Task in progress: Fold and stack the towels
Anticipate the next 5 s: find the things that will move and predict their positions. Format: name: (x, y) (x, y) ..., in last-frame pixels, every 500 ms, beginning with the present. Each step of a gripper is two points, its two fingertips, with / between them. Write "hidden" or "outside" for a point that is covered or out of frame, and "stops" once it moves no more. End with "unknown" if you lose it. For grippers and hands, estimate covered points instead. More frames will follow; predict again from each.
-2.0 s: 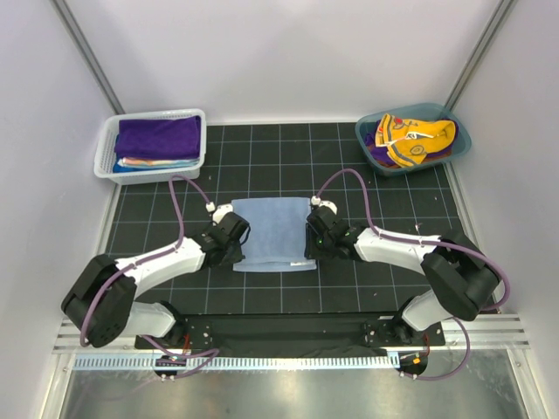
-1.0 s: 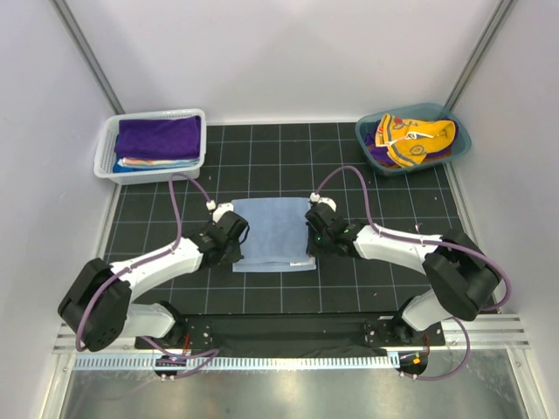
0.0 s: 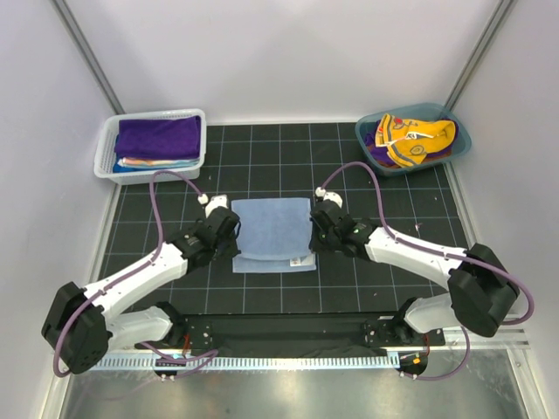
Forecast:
robot's left gripper: (234, 248)/(234, 248) (235, 250)/(235, 250) (233, 263)/(233, 263) (234, 265)/(234, 265) (234, 265)/(234, 265) (234, 265)/(234, 265) (234, 265)/(234, 265) (234, 265)/(234, 265) (234, 265)/(234, 265) (240, 229)/(240, 229) (230, 175)/(230, 175)
robot's right gripper: (311, 246)/(311, 246) (313, 246)/(313, 246) (318, 256)/(319, 256) (310, 262)/(317, 261) (307, 260)/(313, 260) (305, 259)/(312, 259) (306, 259)/(312, 258) (307, 260)/(312, 260) (309, 262)/(313, 261) (299, 230)/(300, 230) (303, 177)/(303, 177)

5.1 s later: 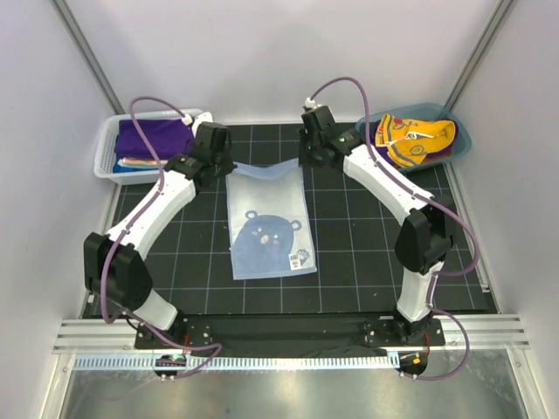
light blue bear towel: (270, 221) (270, 220) (272, 232) (273, 237) stops
robot's left gripper: (228, 165)/(228, 165) (224, 161)/(224, 161) (228, 197)/(228, 197) (228, 216)/(228, 216) (231, 241)/(231, 241) (233, 258)/(233, 258) (234, 267)/(234, 267) (227, 269)/(234, 267) (224, 223)/(232, 221) (224, 219)/(232, 217) (225, 215)/(233, 213)
robot's right gripper: (301, 162)/(301, 162) (304, 159)/(304, 159) (315, 193)/(315, 193) (316, 214)/(317, 214) (317, 236)/(318, 236) (318, 251)/(318, 251) (316, 262)/(316, 262) (315, 265)/(327, 264) (310, 215)/(321, 215) (306, 212)/(317, 211) (307, 210)/(317, 209)

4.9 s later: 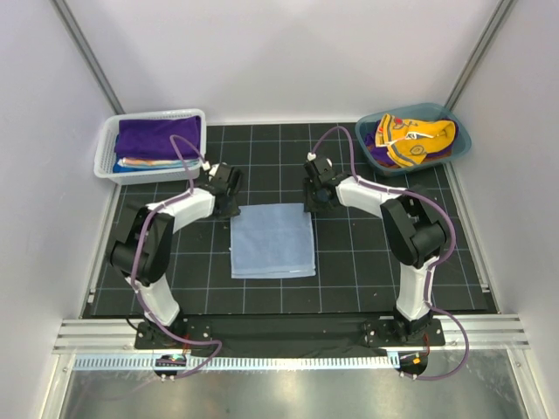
robot's left gripper: (225, 215)/(233, 214) (226, 208)/(233, 206) (228, 210)/(234, 208) (232, 206)/(233, 206) (235, 196)/(235, 196) (233, 195)/(233, 195) (230, 216)/(230, 216) (230, 228)/(230, 228) (230, 236)/(230, 236) (225, 226)/(229, 224) (235, 243)/(236, 243)
robot's right gripper: (307, 210)/(317, 210) (307, 207)/(316, 207) (304, 206)/(313, 205) (306, 203)/(307, 203) (309, 197)/(310, 197) (313, 198)/(314, 198) (310, 223)/(311, 223) (314, 235)/(315, 235) (312, 245)/(314, 244) (311, 240)/(319, 238) (309, 252)/(315, 252)

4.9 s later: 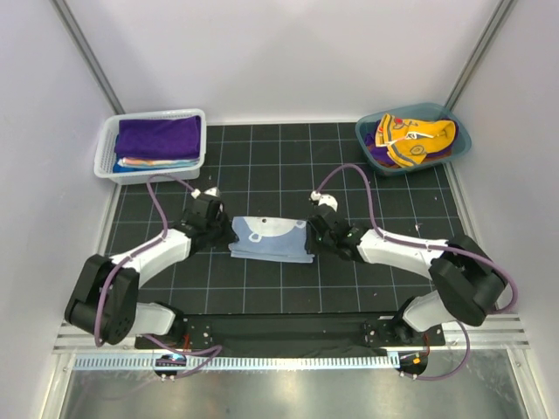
light blue bear towel: (272, 239) (274, 240) (276, 241) (278, 242) (281, 242) (277, 236) (264, 213) (251, 185) (233, 159) (214, 145) (213, 144)
robot's left gripper: (236, 238)/(237, 238) (233, 246)/(237, 245) (220, 226)/(233, 222) (231, 247)/(245, 241) (243, 238)/(249, 235) (246, 230)/(246, 230) (236, 191)/(236, 191) (235, 152)/(235, 152) (203, 135)/(203, 135) (172, 132)/(172, 132) (174, 131)/(174, 131)
robot's right gripper: (306, 247)/(313, 246) (309, 254)/(315, 253) (318, 251)/(325, 251) (321, 247)/(328, 247) (322, 244)/(329, 244) (324, 241)/(332, 241) (322, 234)/(330, 234) (322, 235)/(329, 234) (321, 235)/(328, 235) stops

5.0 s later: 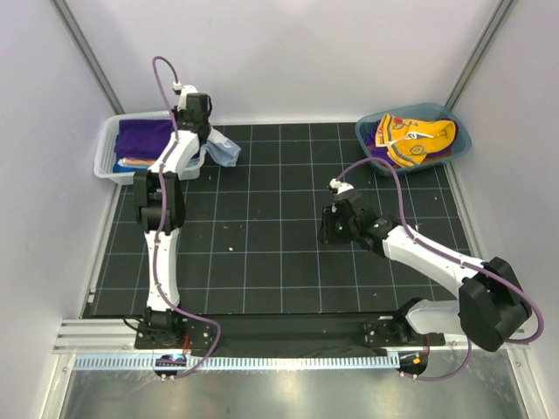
robot's left gripper: (177, 131)/(177, 131) (200, 128)/(200, 128) (189, 127)/(199, 125) (179, 137)/(197, 127) (182, 144)/(198, 128) (189, 153)/(200, 134) (192, 147)/(200, 131) (194, 147)/(202, 131) (196, 145)/(202, 132) (199, 138)/(200, 135) (183, 137)/(184, 136)

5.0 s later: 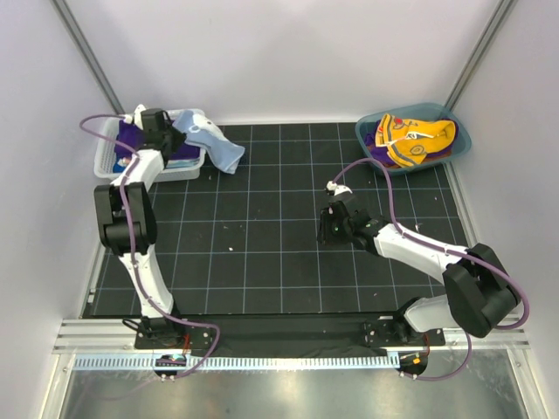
light blue bear towel: (209, 141) (189, 136) (165, 146) (160, 147) stops
yellow patterned towel: (413, 139) (413, 139) (413, 139) (413, 139) (413, 139) (413, 139) (413, 139) (413, 139) (413, 137) (403, 130) (336, 144)
robot's left gripper: (183, 137)/(184, 136) (154, 138)/(155, 137) (129, 145)/(132, 142) (125, 150)/(135, 136) (176, 151)/(190, 137) (246, 179)/(266, 172) (224, 207)/(247, 208) (228, 223)/(250, 224) (229, 223)/(251, 225) (227, 224)/(249, 225) (213, 218)/(237, 218)
robot's right gripper: (318, 238)/(325, 238) (318, 238)/(324, 238) (317, 238)/(324, 238) (317, 238)/(323, 237) (319, 227)/(326, 226) (368, 153)/(377, 157) (402, 121)/(410, 127) (402, 129)/(408, 136) (405, 130)/(406, 131) (418, 88)/(419, 89) (322, 121)/(323, 122)

